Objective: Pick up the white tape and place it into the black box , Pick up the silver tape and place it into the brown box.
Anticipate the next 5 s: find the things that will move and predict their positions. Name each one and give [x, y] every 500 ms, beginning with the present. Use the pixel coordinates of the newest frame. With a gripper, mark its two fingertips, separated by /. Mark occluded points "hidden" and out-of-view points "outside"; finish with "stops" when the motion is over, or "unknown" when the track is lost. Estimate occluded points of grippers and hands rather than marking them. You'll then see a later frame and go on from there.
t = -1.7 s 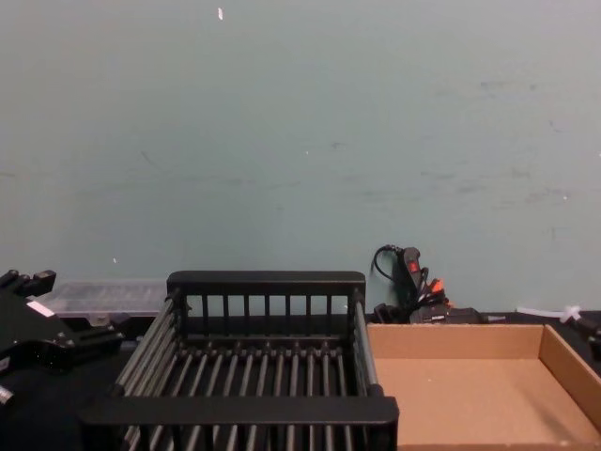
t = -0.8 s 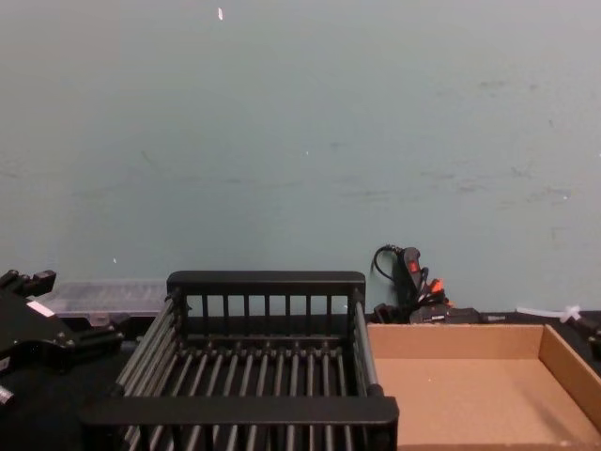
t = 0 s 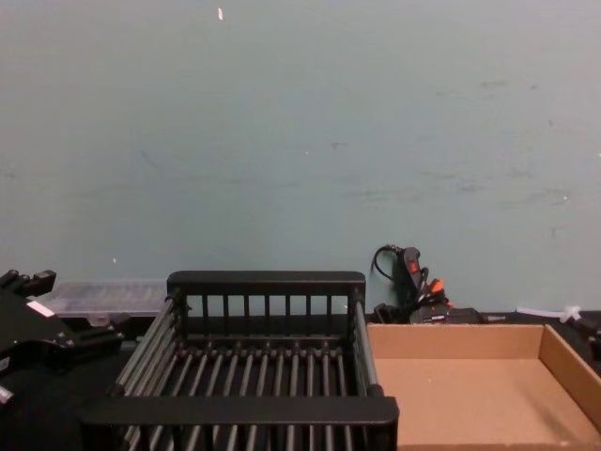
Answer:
robot's right gripper: [582, 315]/outside [582, 315]/outside [578, 308]/outside [568, 322]/outside [576, 383]/outside [585, 444]/outside outside outside outside outside outside

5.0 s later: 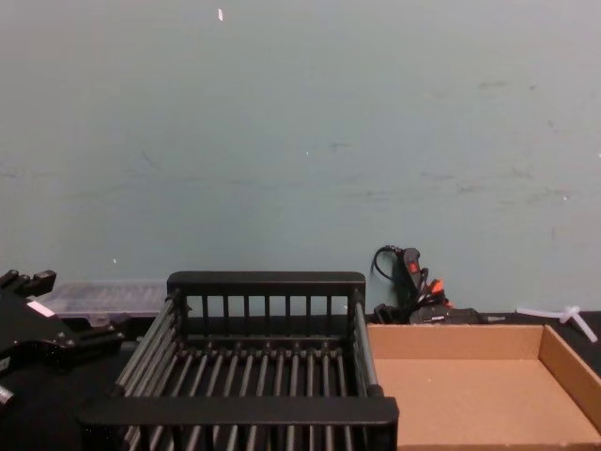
silver tape roll: hidden hidden hidden [578, 430] [538, 350] [498, 323] [475, 337] [472, 365] [472, 381] [472, 394] [472, 394]
robot's right gripper: outside outside outside [589, 389]/[599, 384] [549, 306]/[560, 303] [507, 285]/[517, 282] [486, 308]/[496, 306] [482, 335]/[493, 332] [481, 346]/[491, 343] [471, 349]/[497, 341] [457, 352]/[510, 336]

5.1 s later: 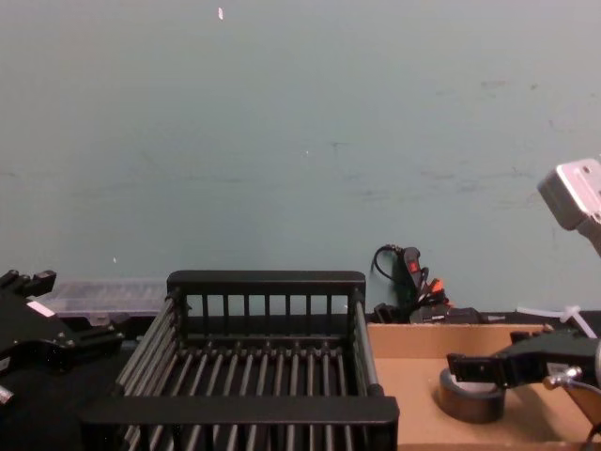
robot's right gripper: [455, 353]/[512, 336] [453, 353]/[514, 335] [460, 326]/[522, 309] [473, 321]/[532, 294] [488, 397]/[542, 351] outside/[517, 429] outside outside outside outside outside

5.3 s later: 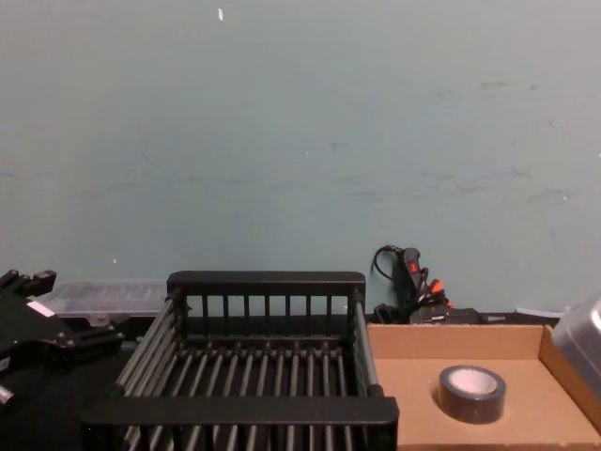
white tape roll: hidden hidden hidden hidden hidden hidden hidden [405, 415] [359, 311] [324, 263] [305, 284]
robot's right gripper: outside outside outside outside outside outside [431, 449]/[436, 443] [429, 347]/[433, 342] [381, 259]/[386, 255] [351, 224]/[357, 221] [317, 248]/[323, 246]

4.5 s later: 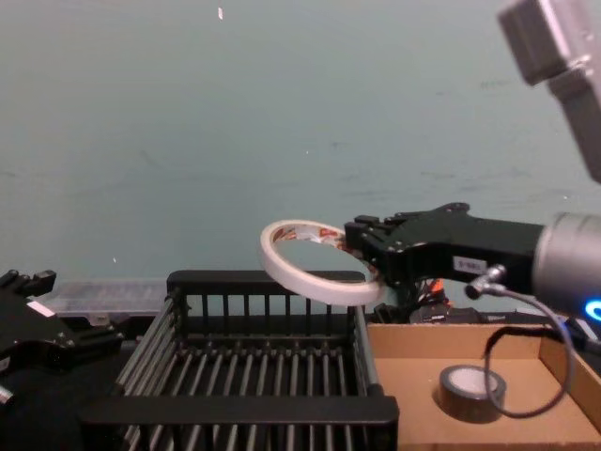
white tape roll: [324, 263] [305, 284] [286, 305] [288, 340] [309, 373] stops
robot's right gripper: [351, 224]/[357, 221] [317, 248]/[323, 246] [303, 281]/[309, 278] [301, 283]/[310, 278] [285, 288]/[321, 270] [273, 295]/[333, 264] [276, 285]/[337, 256] [344, 229]/[408, 208] [454, 212]/[520, 196] [512, 268]/[579, 252] [518, 316]/[586, 300]

